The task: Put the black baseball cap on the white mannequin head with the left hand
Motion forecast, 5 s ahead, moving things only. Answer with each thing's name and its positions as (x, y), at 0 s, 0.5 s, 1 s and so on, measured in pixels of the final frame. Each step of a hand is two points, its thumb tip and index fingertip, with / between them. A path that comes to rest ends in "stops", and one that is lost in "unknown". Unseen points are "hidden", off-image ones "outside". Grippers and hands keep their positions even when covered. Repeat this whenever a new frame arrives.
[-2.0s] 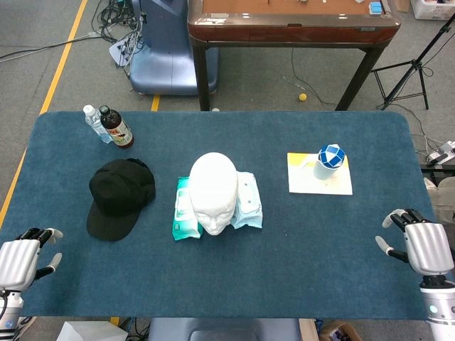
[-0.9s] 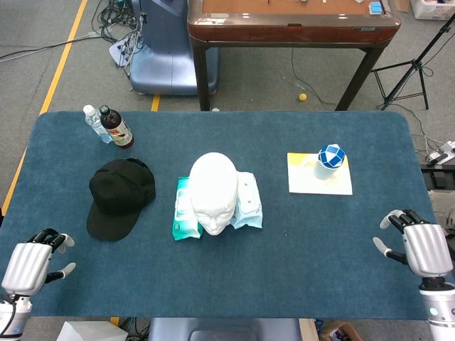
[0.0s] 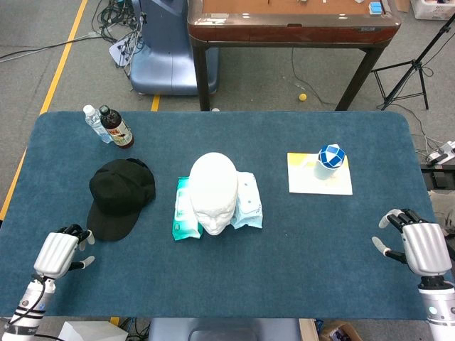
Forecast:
black baseball cap: (120, 198) (120, 198) (120, 198) (120, 198) (120, 198) (120, 197) (122, 195) (124, 190) (125, 186) (125, 183) (124, 182)
left robot hand: (94, 257)/(92, 243) (96, 248)/(95, 234) (99, 242)/(97, 229) (97, 243)/(96, 230) (99, 242)/(98, 229) (101, 240)/(100, 226) (104, 236)/(101, 222) (106, 231)/(101, 217) (105, 227)/(101, 214) (104, 223)/(100, 217) (102, 221)/(102, 210)

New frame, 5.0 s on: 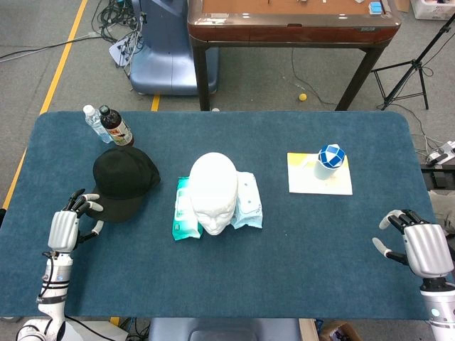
black baseball cap: (124, 182) (124, 181) (123, 181) (118, 182) (114, 178) (115, 170) (116, 168) (118, 170) (124, 165) (131, 160) (136, 151)
left robot hand: (102, 221)/(102, 210) (101, 219)/(103, 210) (98, 218)/(100, 209) (92, 217)/(94, 209) (88, 211)/(89, 203) (91, 197)/(93, 191) (94, 185)/(96, 178) (96, 176)/(98, 170) (100, 170)/(102, 164) (108, 164)/(109, 158) (114, 156)/(115, 149)

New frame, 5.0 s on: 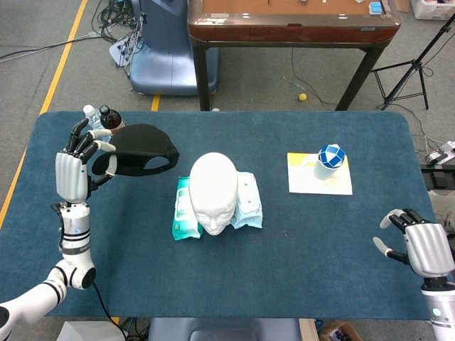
black baseball cap: (136, 151) (154, 139) (179, 138) (203, 144) (210, 159) (208, 171) (208, 179) (209, 184) stops
left robot hand: (114, 156)/(115, 149) (133, 143)/(134, 137) (158, 146)/(160, 140) (183, 161)/(186, 153) (188, 181)/(191, 174) (186, 197)/(189, 190) (185, 208)/(188, 201) (183, 217)/(187, 201) (183, 221)/(181, 191) (176, 226)/(172, 187) (154, 228)/(148, 186)

